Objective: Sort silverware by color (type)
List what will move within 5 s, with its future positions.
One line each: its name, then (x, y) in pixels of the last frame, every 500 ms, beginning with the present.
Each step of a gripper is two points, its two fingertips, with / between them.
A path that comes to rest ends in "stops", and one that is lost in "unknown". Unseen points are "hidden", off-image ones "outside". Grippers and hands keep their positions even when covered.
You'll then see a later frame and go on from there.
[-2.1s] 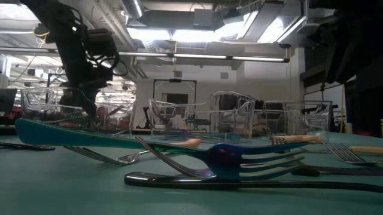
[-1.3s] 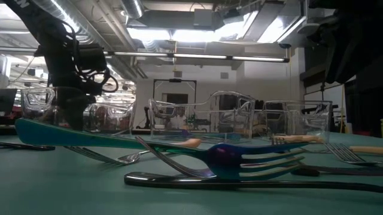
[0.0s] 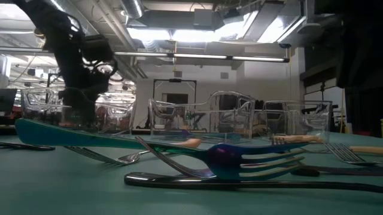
wooden-handled fork: (350, 150) (350, 150) (350, 150) (350, 150) (350, 150) (350, 150) (352, 106) (321, 57) (291, 50) (279, 76) (283, 111)
robot's left gripper: (90, 120)/(93, 121) (122, 90)/(125, 89) (140, 68)/(142, 66) (140, 62)/(142, 59) (140, 61)/(142, 58) (140, 60)/(142, 57) (143, 49)/(145, 45) (141, 42)/(142, 38) stops
robot's right gripper: (351, 87)/(341, 87) (363, 94)/(354, 93) (375, 120)/(364, 118) (359, 150)/(351, 149) (353, 156)/(347, 155) (352, 156)/(351, 156) (352, 126)/(351, 126) (317, 52)/(316, 52) (278, 51)/(278, 51) (274, 74)/(274, 74) (277, 114)/(277, 114)

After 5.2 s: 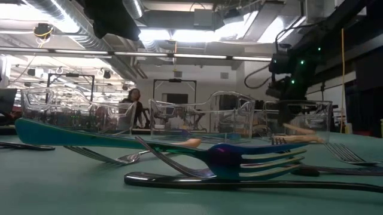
wooden-handled fork: (285, 125) (288, 133) (288, 135) (288, 135) (289, 136) stops
robot's left gripper: (139, 40)/(140, 35) (139, 40)/(140, 35) (139, 40)/(140, 35) (139, 40)/(140, 36) (133, 44)/(135, 38) (89, 59)/(95, 53) (11, 67)/(24, 65) outside outside outside/(2, 137) outside/(5, 137)
robot's right gripper: (280, 125)/(281, 125) (283, 136)/(284, 136) (284, 137)/(284, 137) (283, 137)/(287, 137) (279, 124)/(284, 125) (272, 94)/(276, 96) (263, 82)/(265, 85) (262, 77)/(263, 79) stops

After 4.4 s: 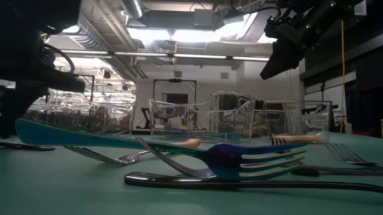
silver fork: (12, 146) (11, 146) (10, 146) (7, 145) (4, 144) (2, 143) hidden hidden hidden hidden hidden
robot's left gripper: outside/(1, 137) outside/(2, 137) outside outside outside outside outside outside outside outside outside

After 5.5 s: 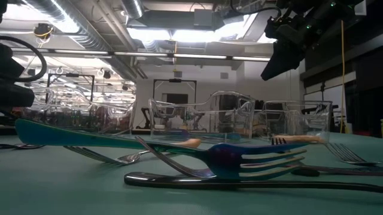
silver fork: hidden (1, 141) (27, 116) (59, 84) (91, 53) (85, 72) (79, 92) (74, 110) (72, 118) (69, 126) (69, 128)
robot's left gripper: outside outside outside (31, 85)/(31, 85) (104, 56)/(105, 56) (118, 61)/(118, 61) (101, 83)/(101, 83) (81, 113)/(81, 113) (76, 125)/(76, 125) (70, 130)/(70, 130) (68, 130)/(70, 131)

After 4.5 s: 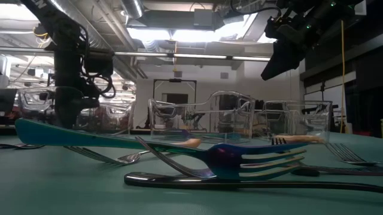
robot's left gripper: (70, 130)/(70, 130) (68, 130)/(70, 131) (67, 129)/(71, 131) (67, 129)/(71, 131) (85, 118)/(89, 119) (115, 92)/(119, 92) (127, 75)/(130, 73) (97, 64)/(101, 60) (6, 81)/(12, 78) outside outside

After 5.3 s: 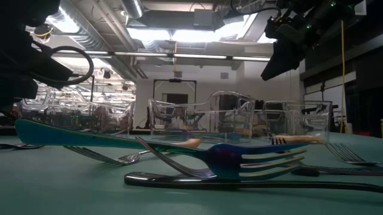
iridescent blue fork: (2, 146) (2, 146) (6, 133) (76, 98) (152, 71) (176, 63) (181, 59) (185, 53) (187, 49) stops
robot's left gripper: outside outside outside (74, 96)/(75, 96) (162, 60)/(162, 59) (178, 57)/(178, 56) (180, 54)/(181, 53) (184, 47)/(184, 47) (186, 43)/(187, 43) stops
robot's right gripper: (262, 77)/(264, 79) (262, 77)/(264, 79) (262, 77)/(264, 79) (257, 69)/(258, 72) (231, 45)/(231, 51) (200, 49)/(201, 55) (192, 61)/(195, 65) (188, 48)/(191, 53) (189, 53)/(192, 58) stops

